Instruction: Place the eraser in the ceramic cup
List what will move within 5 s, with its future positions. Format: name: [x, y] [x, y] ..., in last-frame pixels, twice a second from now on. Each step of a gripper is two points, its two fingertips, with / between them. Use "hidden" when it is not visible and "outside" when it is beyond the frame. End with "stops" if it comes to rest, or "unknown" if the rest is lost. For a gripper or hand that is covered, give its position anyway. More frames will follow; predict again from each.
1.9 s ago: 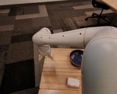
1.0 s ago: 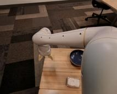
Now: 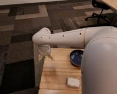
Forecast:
robot's right gripper: [40, 62]/[52, 61] [40, 62]/[52, 61] [40, 62]/[52, 61] [40, 62]/[52, 61] [43, 62]/[54, 61] [52, 63]/[64, 64] [61, 65]/[72, 66] [62, 65]/[73, 67] [69, 68]/[81, 70] [83, 75]/[95, 77] [83, 76]/[96, 77]

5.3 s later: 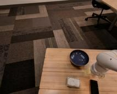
black eraser: [94, 88] [94, 88] [94, 88] [94, 88] [94, 88] [93, 87] [91, 87] [91, 81] [90, 70] [97, 63] [99, 62]
robot's right gripper: [85, 76]/[98, 78] [89, 80]/[102, 83] [88, 83]/[101, 85] [88, 84]/[101, 85] [86, 83]/[99, 84] [87, 84]/[98, 85] [90, 82]/[91, 82] [87, 75]/[88, 75] [87, 65]/[88, 65] [93, 58]/[94, 58] [95, 56]/[96, 56]

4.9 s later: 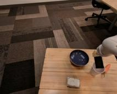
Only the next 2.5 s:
black eraser: [99, 61] [100, 64] [98, 64] [98, 65] [98, 66] [98, 66]
robot's right gripper: [95, 56]/[96, 56] [96, 58]/[97, 58] [94, 58]/[95, 58] [94, 58]/[95, 58] [89, 59]/[99, 58] [87, 59]/[102, 58]

